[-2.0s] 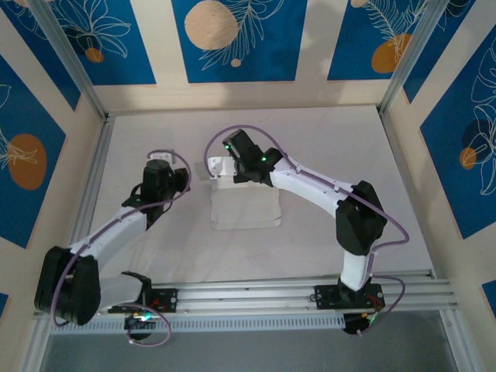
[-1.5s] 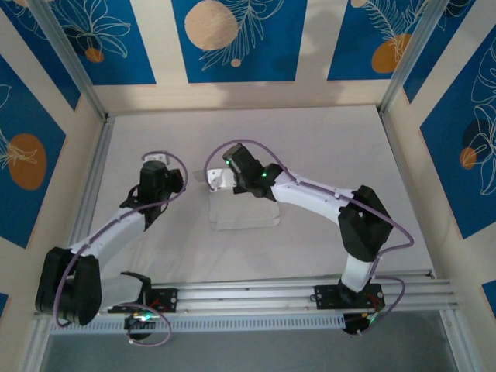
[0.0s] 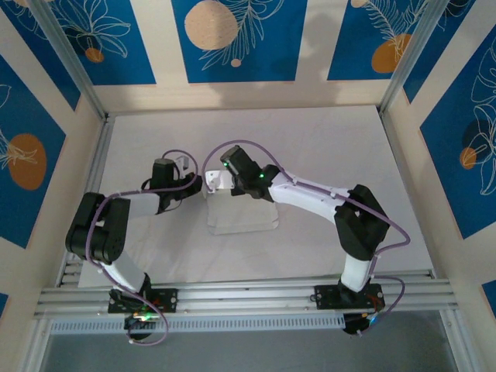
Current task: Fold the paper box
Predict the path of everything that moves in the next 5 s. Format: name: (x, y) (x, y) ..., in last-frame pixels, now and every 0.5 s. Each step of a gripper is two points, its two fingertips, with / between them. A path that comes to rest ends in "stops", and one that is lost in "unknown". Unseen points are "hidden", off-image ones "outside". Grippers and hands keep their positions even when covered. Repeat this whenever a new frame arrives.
white and blue paper box: (242, 201) (243, 200) (246, 202) (250, 207) (250, 203) (245, 207) (243, 197) (241, 182) (243, 190) stops
robot's left gripper: (204, 182)/(205, 182) (204, 181)/(206, 180) (204, 180)/(206, 179) (204, 177)/(210, 176) (203, 178)/(210, 178) (194, 177)/(203, 177) (185, 182)/(196, 182) (193, 173)/(204, 174) (197, 166)/(208, 171) (201, 168)/(212, 175) (202, 170)/(213, 177)
robot's right gripper: (232, 174)/(231, 174) (231, 175)/(231, 174) (230, 172)/(230, 172) (231, 165)/(231, 165) (232, 166)/(231, 165) (226, 173)/(226, 173) (223, 173)/(223, 172) (225, 154)/(225, 153) stops

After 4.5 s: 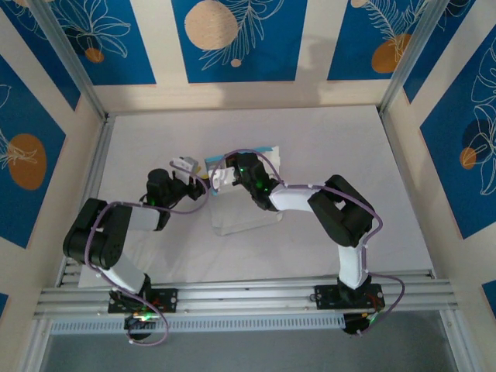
white and blue paper box: (243, 189) (242, 188) (241, 187) (238, 184) (232, 181) (232, 181) (233, 181) (235, 182) (239, 183) (243, 181) (245, 176)
robot's left gripper: (201, 168)/(212, 175) (202, 170)/(213, 177) (202, 170)/(213, 178) (191, 164)/(203, 169) (186, 165)/(198, 168) (167, 156)/(175, 157) (178, 160)/(187, 163) (188, 166)/(197, 168) (186, 165)/(196, 167) (189, 160)/(198, 163) (198, 165)/(205, 166)
robot's right gripper: (227, 156)/(227, 155) (226, 156)/(226, 155) (226, 155)/(226, 155) (225, 152)/(225, 151) (220, 155)/(220, 155) (220, 155)/(220, 155) (221, 155)/(221, 155) (220, 155)/(220, 155) (230, 161)/(230, 161) (237, 164)/(237, 164) (236, 162)/(236, 162)

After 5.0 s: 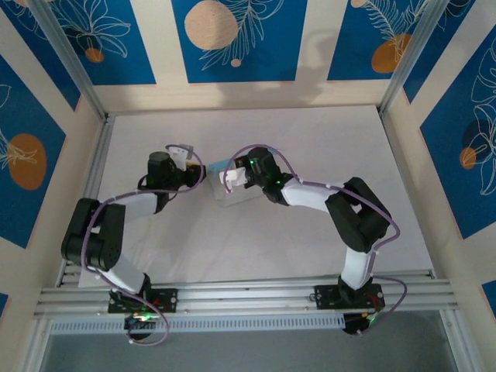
white and blue paper box: (245, 176) (248, 184) (250, 182) (252, 188) (252, 187) (252, 191) (253, 201) (251, 195) (243, 179) stops
robot's left gripper: (199, 165)/(205, 167) (203, 168)/(209, 169) (209, 172)/(214, 172) (211, 172)/(215, 170) (211, 172)/(215, 169) (209, 170)/(214, 167) (206, 171)/(214, 173) (190, 169)/(200, 171) (185, 168)/(195, 170) (178, 165)/(187, 166) (187, 164)/(193, 166)
robot's right gripper: (236, 162)/(236, 162) (239, 163)/(239, 162) (239, 163)/(239, 162) (242, 168)/(242, 167) (237, 161)/(237, 160) (235, 157)/(235, 157) (236, 165)/(236, 164) (234, 161)/(234, 161) (231, 154)/(230, 153) (229, 158)/(229, 157) (230, 158)/(229, 158)

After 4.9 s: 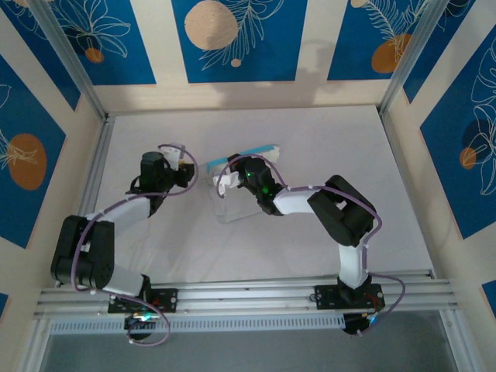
white and blue paper box: (242, 181) (243, 182) (246, 182) (248, 183) (250, 188) stops
robot's left gripper: (184, 163)/(191, 164) (193, 170)/(200, 171) (200, 171)/(208, 173) (203, 169)/(211, 172) (205, 169)/(213, 171) (205, 167)/(214, 169) (207, 164)/(215, 166) (208, 169)/(215, 171) (211, 174)/(219, 176) stops

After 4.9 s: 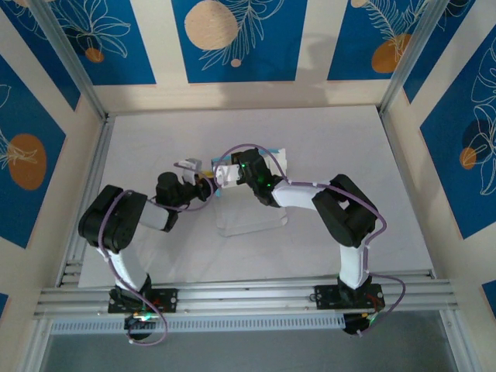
robot's left gripper: (214, 174)/(220, 177) (214, 173)/(219, 175) (216, 174)/(221, 176) (215, 173)/(226, 178) (214, 172)/(226, 178) (215, 176)/(226, 182) (211, 175)/(224, 183) (212, 178)/(224, 187) (213, 178)/(224, 188) (210, 177)/(222, 187) (205, 176)/(216, 185)

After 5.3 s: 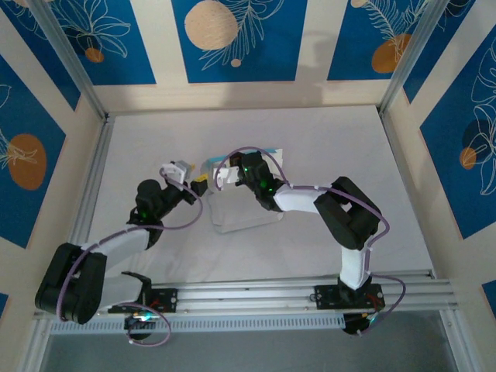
robot's left gripper: (194, 166)/(206, 174) (176, 160)/(189, 164) (189, 168)/(199, 171) (198, 174)/(207, 177) (204, 175)/(213, 179) (206, 173)/(216, 178) (208, 173)/(218, 178) (209, 174)/(216, 177) (210, 174)/(213, 176) (210, 173)/(212, 174) (209, 169)/(211, 170)

